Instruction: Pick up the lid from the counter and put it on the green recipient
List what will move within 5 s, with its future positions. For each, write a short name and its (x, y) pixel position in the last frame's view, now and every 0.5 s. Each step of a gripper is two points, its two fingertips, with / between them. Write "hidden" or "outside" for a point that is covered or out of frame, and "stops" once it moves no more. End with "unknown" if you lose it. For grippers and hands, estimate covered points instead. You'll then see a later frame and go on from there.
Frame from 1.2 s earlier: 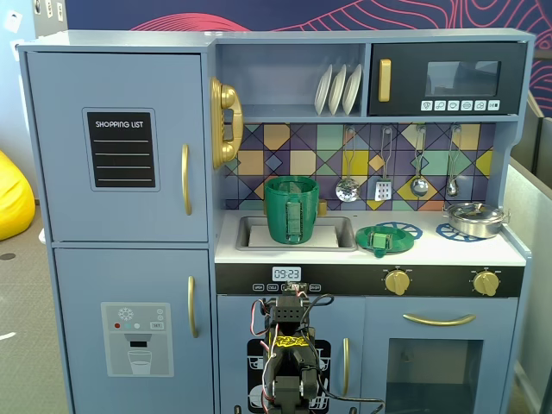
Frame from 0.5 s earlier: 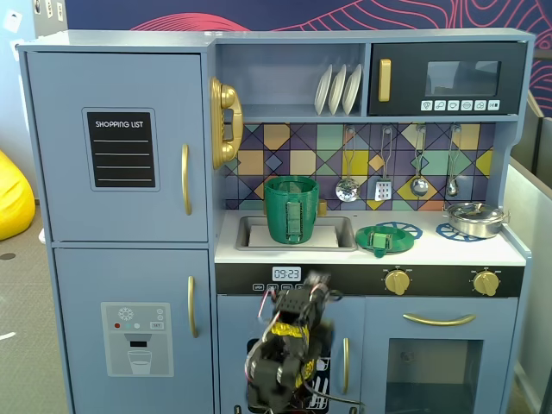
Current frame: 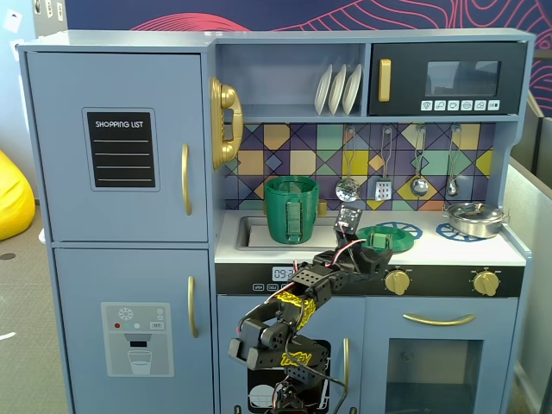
green lid: (385, 239) (385, 239) (385, 239) (383, 236) (346, 208) (310, 180) (294, 172) (293, 178) (292, 183) stops
black robot gripper: (391, 251)/(377, 249) (394, 245)/(367, 239) (396, 240)/(371, 236) (388, 234)/(374, 232) (353, 206)/(338, 204) (318, 178)/(302, 177) (305, 168)/(284, 165) (306, 170)/(277, 163) (306, 184)/(274, 176) (303, 247)/(283, 243) (300, 303)/(291, 303)

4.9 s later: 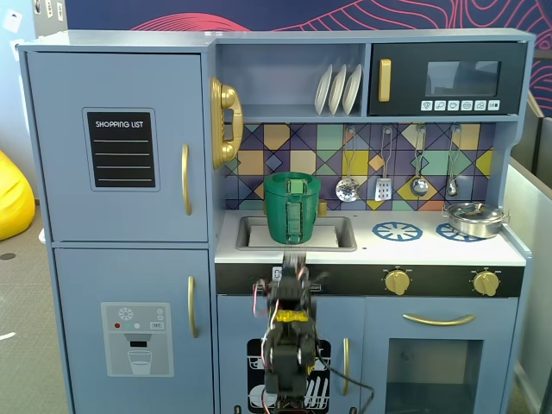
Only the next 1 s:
black robot gripper: (300, 297)/(291, 297) (300, 330)/(293, 330) (300, 330)/(293, 330)

